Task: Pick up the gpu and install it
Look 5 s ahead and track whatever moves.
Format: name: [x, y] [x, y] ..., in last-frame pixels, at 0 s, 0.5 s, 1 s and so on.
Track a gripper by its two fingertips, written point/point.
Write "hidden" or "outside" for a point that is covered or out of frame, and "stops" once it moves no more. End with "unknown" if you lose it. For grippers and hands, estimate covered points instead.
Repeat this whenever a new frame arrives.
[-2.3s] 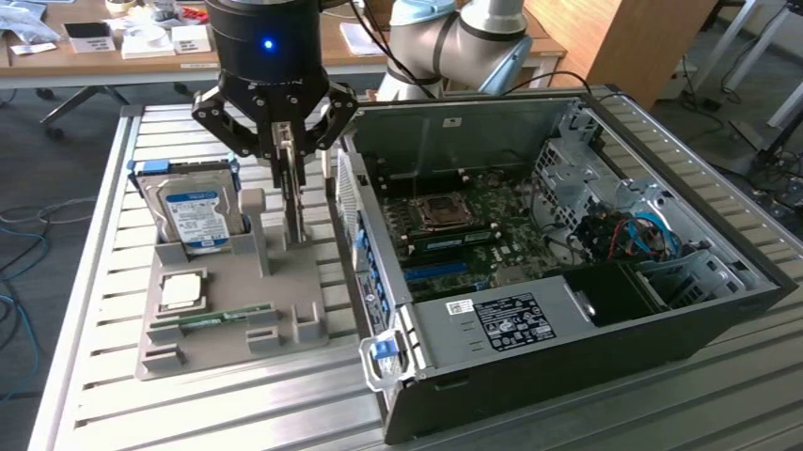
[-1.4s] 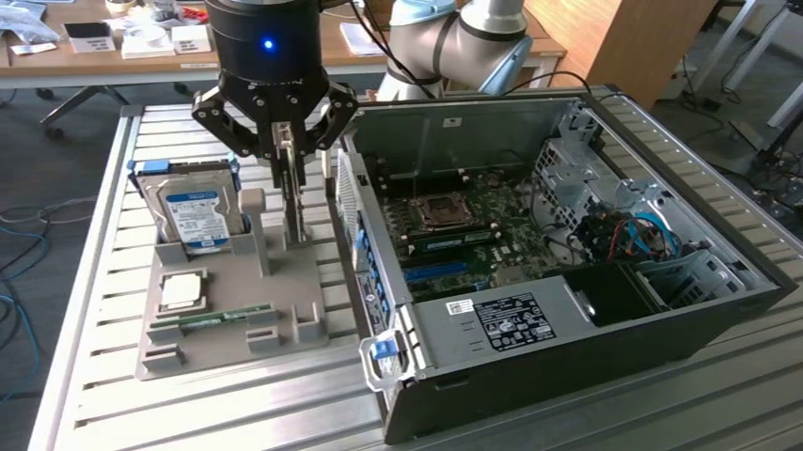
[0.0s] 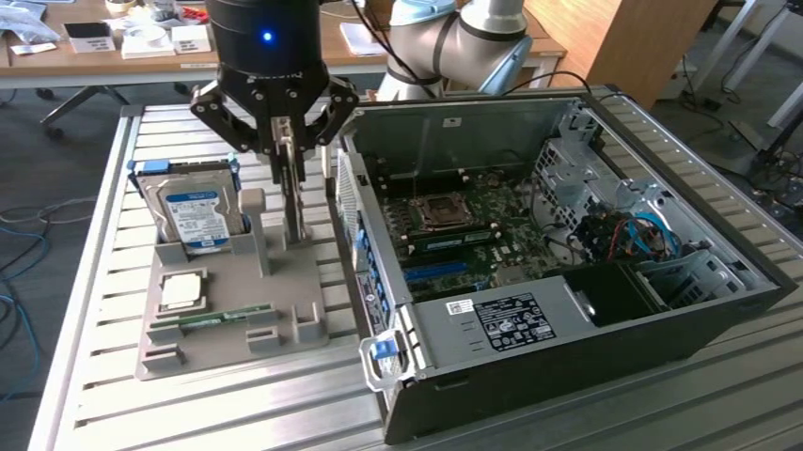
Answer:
graphics card: [290, 178] [289, 172] [288, 164] [287, 156] [286, 148] [286, 145] [285, 143] [285, 141] [287, 138] [291, 137] [297, 135]
gripper: [298, 179]/[280, 180] [297, 173]/[279, 175] [297, 166]/[278, 168] [296, 160]/[278, 161] [296, 153]/[277, 154] [295, 148]/[276, 149] [295, 147]/[276, 148] [295, 147]/[276, 148] [295, 145]/[276, 146] [298, 142]/[279, 144] [304, 142]/[285, 143]

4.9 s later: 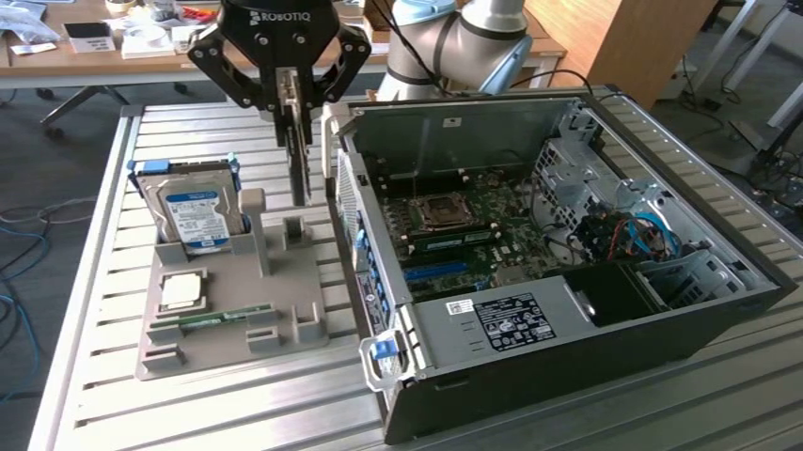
graphics card: [295, 135] [304, 135] [313, 134] [322, 133] [330, 133] [335, 132] [341, 131] [347, 131] [352, 130] [357, 130] [363, 129]
gripper: [303, 142]/[284, 143] [309, 141]/[290, 143] [319, 140]/[300, 142] [327, 140]/[308, 141] [334, 139]/[316, 140] [341, 138]/[323, 140] [346, 138]/[328, 139] [350, 137]/[332, 139] [355, 137]/[338, 138] [361, 137]/[343, 138] [366, 136]/[348, 137]

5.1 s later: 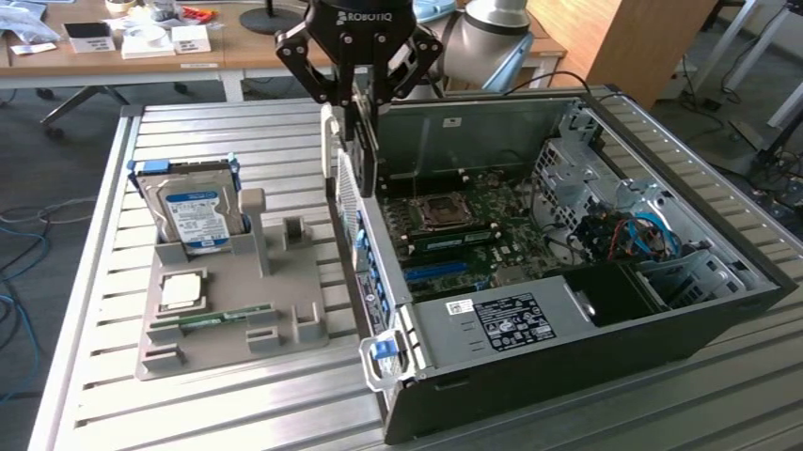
graphics card: [364, 129] [367, 129] [370, 129] [373, 129] [383, 128] [393, 127] [402, 126] [410, 126] [418, 125] [426, 124] [434, 124]
gripper: [367, 136]/[349, 137] [371, 136]/[353, 137] [371, 136]/[354, 137] [374, 135]/[357, 136] [382, 134]/[365, 136] [392, 134]/[375, 135] [401, 133]/[385, 134] [410, 132]/[393, 133] [419, 131]/[402, 132] [427, 130]/[410, 131] [435, 130]/[419, 131]

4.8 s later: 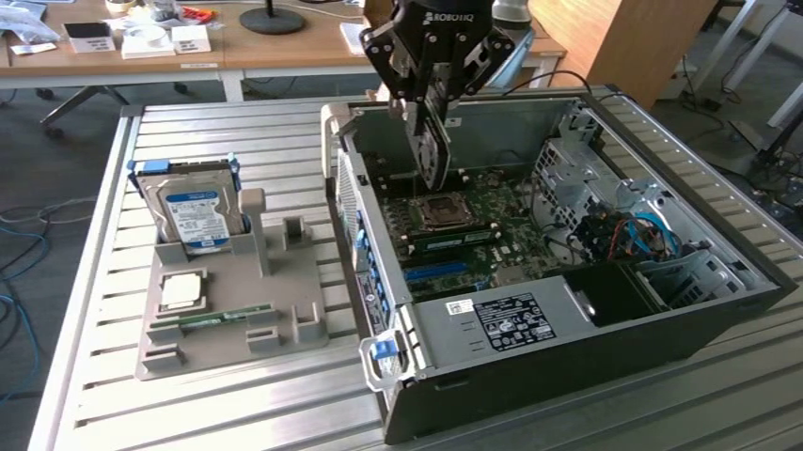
graphics card: [430, 124] [439, 123] [448, 122] [458, 121] [469, 120] [475, 119] [481, 119] [487, 119] [492, 119] [497, 118] [502, 117]
gripper: [432, 130]/[416, 131] [440, 129]/[424, 130] [448, 128]/[433, 129] [456, 128]/[440, 129] [464, 127]/[448, 128] [477, 126]/[461, 127] [483, 125]/[468, 126] [489, 124]/[474, 125] [495, 124]/[480, 125] [499, 124]/[485, 124] [504, 123]/[490, 124]

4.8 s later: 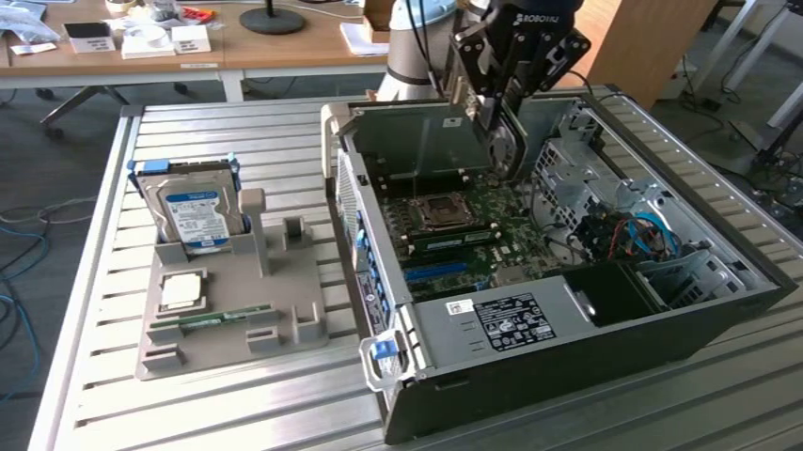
graphics card: [499, 118] [505, 117] [511, 116] [516, 116] [522, 115] [529, 114] [537, 114] [542, 113] [548, 112] [553, 111] [559, 111]
gripper: [502, 123]/[488, 124] [507, 123]/[492, 124] [512, 122]/[498, 123] [519, 122]/[505, 123] [527, 121]/[513, 122] [535, 120]/[520, 121] [542, 120]/[528, 121] [548, 119]/[535, 120] [555, 119]/[541, 119] [561, 118]/[547, 119] [566, 117]/[553, 118]

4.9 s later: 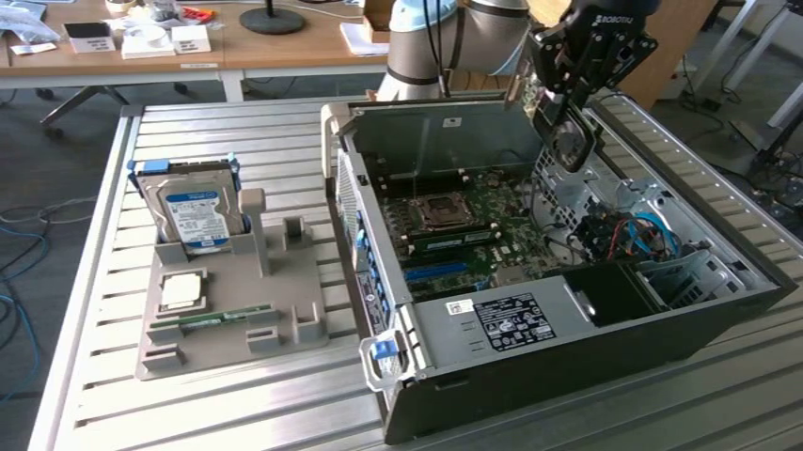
graphics card: [558, 111] [562, 111] [566, 110] [570, 110] [574, 110] [579, 109] [582, 108] [585, 108] [589, 108] [592, 107] [596, 107]
gripper: [565, 118]/[552, 119] [571, 117]/[557, 118] [576, 117]/[562, 118] [580, 116]/[567, 117] [585, 116]/[571, 117] [589, 115]/[576, 116] [593, 115]/[580, 116] [597, 115]/[585, 116] [601, 114]/[588, 115] [605, 114]/[592, 115] [608, 114]/[595, 115]

